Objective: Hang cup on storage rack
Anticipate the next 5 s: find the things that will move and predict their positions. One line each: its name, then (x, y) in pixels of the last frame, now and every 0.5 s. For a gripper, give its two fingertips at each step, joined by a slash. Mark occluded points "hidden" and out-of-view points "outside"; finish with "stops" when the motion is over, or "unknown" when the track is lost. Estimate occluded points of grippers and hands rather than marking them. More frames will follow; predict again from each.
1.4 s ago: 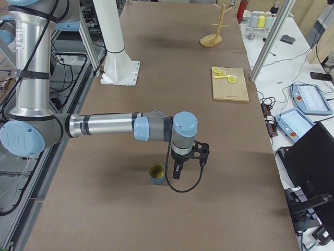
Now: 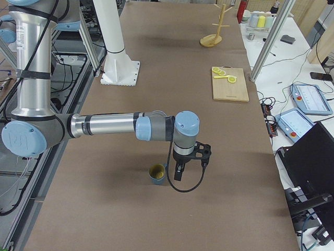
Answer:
blue cup with yellow interior: (157, 174) (157, 174) (157, 174) (157, 174) (157, 174) (157, 174) (157, 174) (157, 174) (157, 174) (157, 174) (162, 169)
robot's right gripper: (183, 160)/(179, 178) (183, 157)/(179, 175) (182, 155)/(178, 173) (173, 159)/(168, 177) (158, 163)/(150, 180) (158, 164)/(148, 180) (157, 165)/(147, 180) (158, 170)/(149, 186) (158, 170)/(149, 186) (158, 171)/(151, 184) (156, 174)/(155, 175)

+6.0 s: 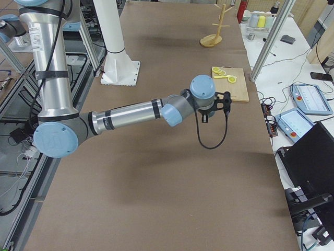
blue cup with yellow interior: (208, 109) (205, 88) (194, 73) (188, 66) (187, 67) (188, 68) (189, 70) stops
robot's left gripper: outside outside outside outside/(192, 2) (196, 9)/(194, 11) (195, 14)/(193, 16) (193, 18)/(192, 20) (190, 35)/(187, 37) (187, 48)/(180, 51) (182, 58)/(175, 61) (185, 62)/(178, 66)
robot's right gripper: (206, 112)/(206, 113) (207, 87)/(207, 88) (195, 68)/(196, 68) (190, 67)/(190, 67) (190, 68)/(190, 69) (190, 70)/(190, 70) (189, 66)/(194, 69) (198, 57)/(205, 66) (210, 67)/(216, 78) (215, 80)/(220, 93) (216, 88)/(221, 101)

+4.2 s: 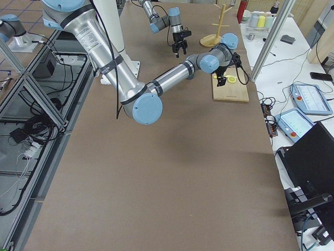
blue cup with yellow interior: (189, 71) (189, 71) (189, 71) (191, 67) (195, 59) (199, 51) (201, 46) (205, 32) (210, 16) (216, 12) (219, 13)
robot's left gripper: (184, 53)/(177, 56) (183, 61)/(176, 64) (186, 63)/(179, 66) (185, 65)/(182, 66) (189, 61)/(188, 62) (196, 48)/(194, 49) (192, 39)/(191, 38) (195, 24)/(194, 23) (201, 15)/(201, 12) (206, 11)/(206, 8) (210, 13)/(211, 10)
robot's right gripper: (212, 73)/(218, 85) (215, 85)/(221, 98) (215, 88)/(221, 101) (215, 89)/(220, 101) (215, 89)/(220, 101) (217, 87)/(222, 100) (217, 86)/(222, 99) (217, 84)/(222, 97) (216, 82)/(222, 95) stops

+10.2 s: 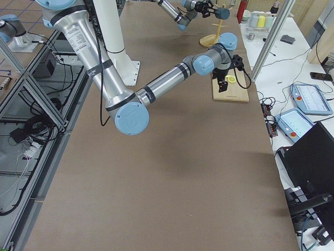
robot's left gripper: (214, 11)/(215, 9) (215, 10)/(216, 7) (215, 10)/(216, 7) (215, 10)/(216, 7) (215, 11)/(216, 7) (214, 12)/(217, 4) (214, 12)/(217, 3) (210, 9)/outside (205, 6)/outside (203, 1)/outside outside

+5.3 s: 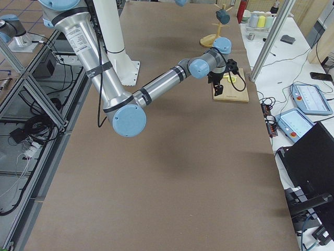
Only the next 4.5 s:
robot's right gripper: (210, 83)/(216, 95) (210, 87)/(216, 98) (212, 103)/(216, 116) (210, 136)/(212, 150) (200, 157)/(199, 173) (195, 165)/(192, 182) (189, 165)/(185, 183) (190, 164)/(186, 183) (191, 160)/(187, 179) (192, 158)/(188, 176)

